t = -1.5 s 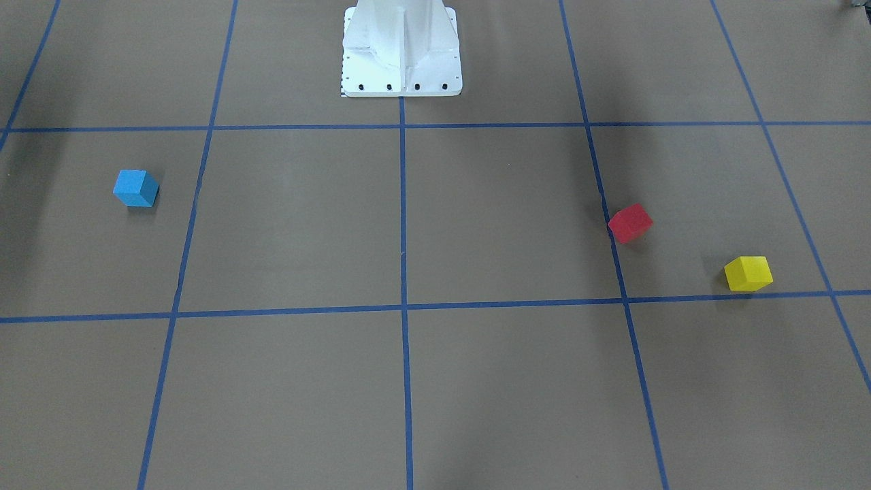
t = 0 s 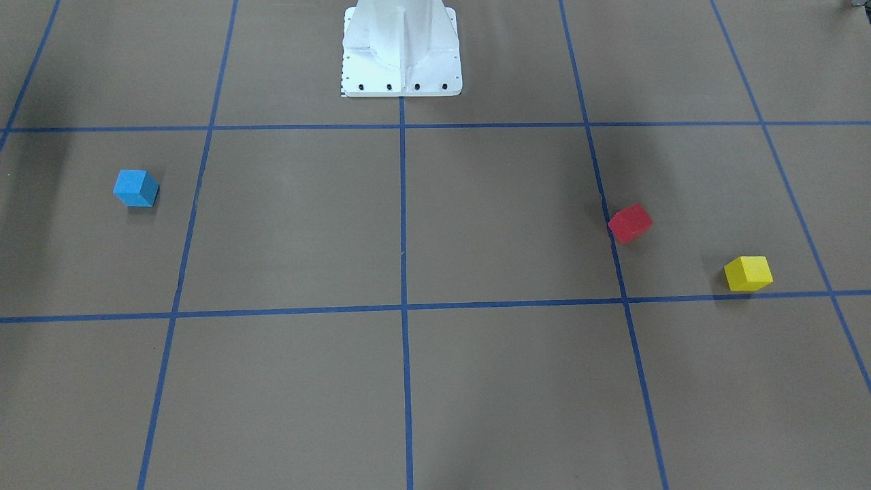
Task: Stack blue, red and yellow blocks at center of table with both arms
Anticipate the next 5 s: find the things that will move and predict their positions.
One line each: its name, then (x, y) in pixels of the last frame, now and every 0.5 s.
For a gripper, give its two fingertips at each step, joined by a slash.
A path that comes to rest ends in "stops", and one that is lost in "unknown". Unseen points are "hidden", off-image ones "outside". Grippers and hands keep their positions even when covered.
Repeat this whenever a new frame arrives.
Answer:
blue block: (136, 188) (136, 188) (136, 188) (136, 188) (136, 188) (160, 194) (203, 204) (264, 214) (361, 223) (404, 223) (411, 222)
robot's right gripper: outside (2, 187)/outside (90, 187)/(40, 199) (136, 190)/(88, 193) (150, 186)/(102, 189) (152, 189)/(125, 191) (186, 198)/(159, 201) (282, 215)/(254, 218) (387, 229)/(359, 232) (422, 219)/(396, 222) (434, 218)/(390, 223)

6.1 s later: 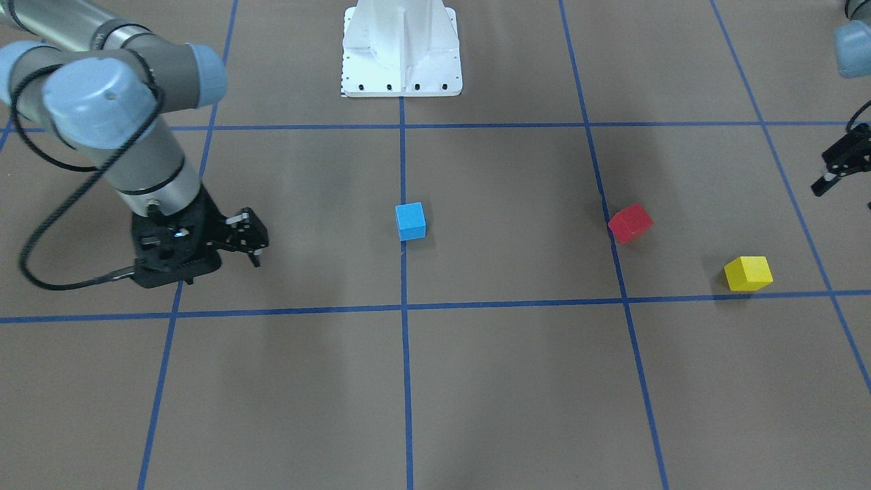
red block: (630, 223) (630, 223) (630, 223) (630, 223) (630, 223) (597, 216) (558, 208) (504, 205) (437, 210) (419, 213) (407, 214)
robot's left gripper: outside/(819, 194) (712, 214)/(667, 207) (661, 208)/(619, 209) (659, 211)/(617, 216) (651, 226)/(609, 232) (636, 226)/(611, 229) (599, 209)/(570, 211) (520, 210)/(490, 212) (446, 215)/(416, 217) (424, 221)/(395, 222) (424, 223)/(396, 224)
robot's right gripper: (258, 264)/(197, 280) (69, 261)/outside outside outside outside outside outside outside stops

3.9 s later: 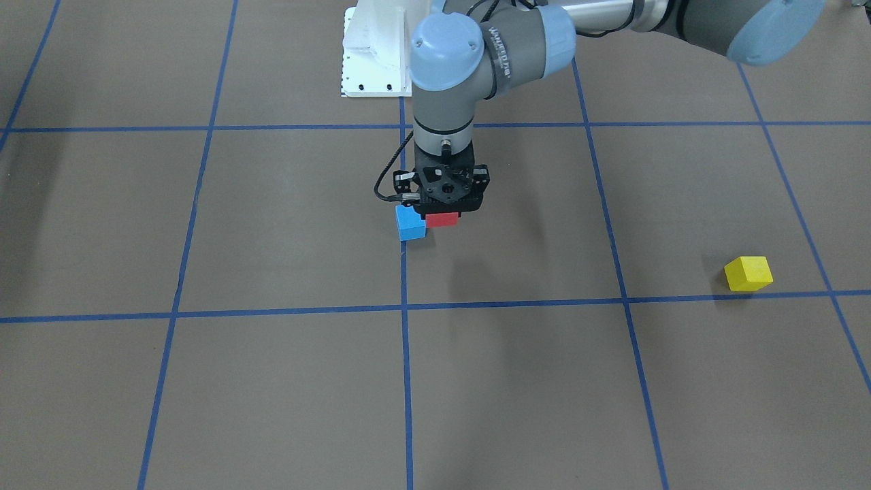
red block: (441, 210) (423, 212) (407, 215) (407, 211) stops
robot's left gripper: (460, 215)/(430, 217) (426, 218)/(397, 219) (423, 224)/(395, 224) (429, 220)/(401, 222) (424, 213)/(397, 215) (423, 209)/(393, 210) (425, 211)/(395, 212) (428, 211)/(395, 212) (448, 193)/(396, 192) (583, 204)/(528, 195) (742, 230)/(683, 218)

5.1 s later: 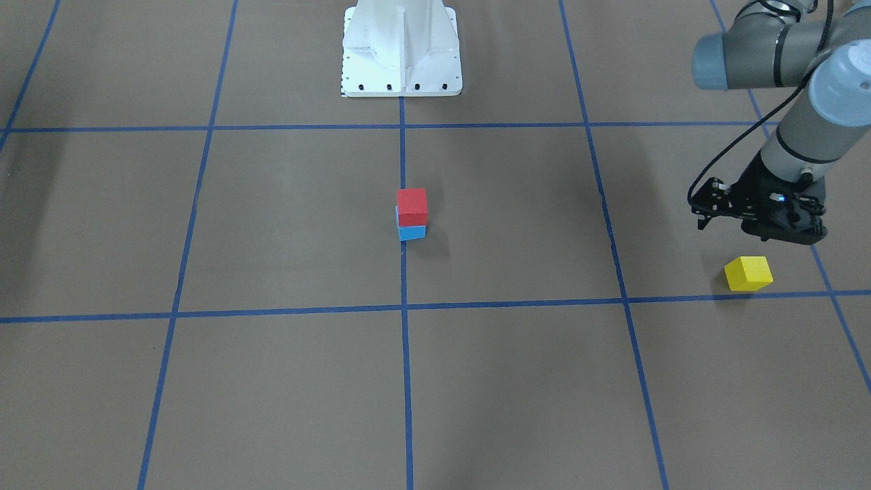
yellow block: (749, 274) (749, 274) (749, 273) (749, 271) (738, 266) (647, 235) (557, 203) (480, 186) (421, 176) (412, 182) (412, 183)
robot's left gripper: (760, 237)/(701, 226) (778, 264)/(723, 254) (785, 277)/(732, 267) (785, 281)/(736, 272) (766, 274)/(735, 267) (723, 240)/(688, 236) (582, 206)/(549, 206) (469, 175)/(436, 176) (435, 176)/(403, 178) (428, 183)/(397, 186) (427, 183)/(397, 186)

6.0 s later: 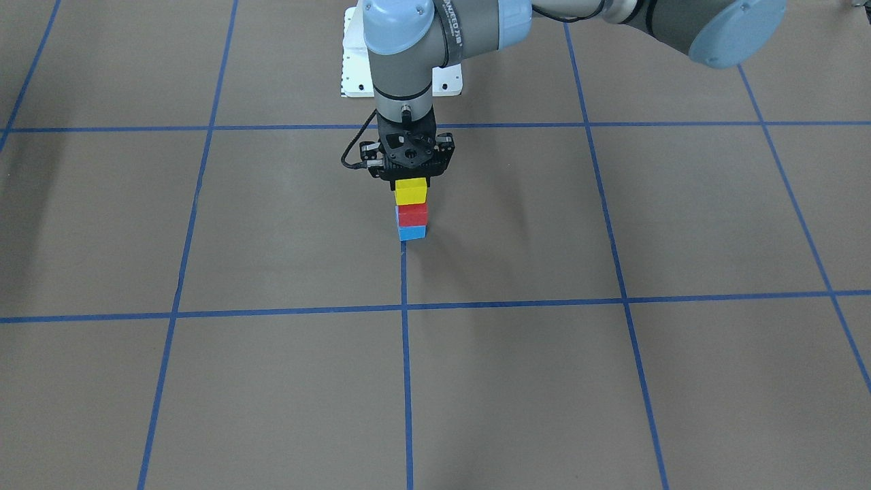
robot's left gripper: (426, 186)/(396, 189) (428, 190)/(398, 192) (436, 187)/(387, 191) (461, 178)/(406, 179) (645, 169)/(585, 161) (832, 156)/(768, 154) outside/(842, 161) outside/(863, 165) outside/(857, 164) outside outside

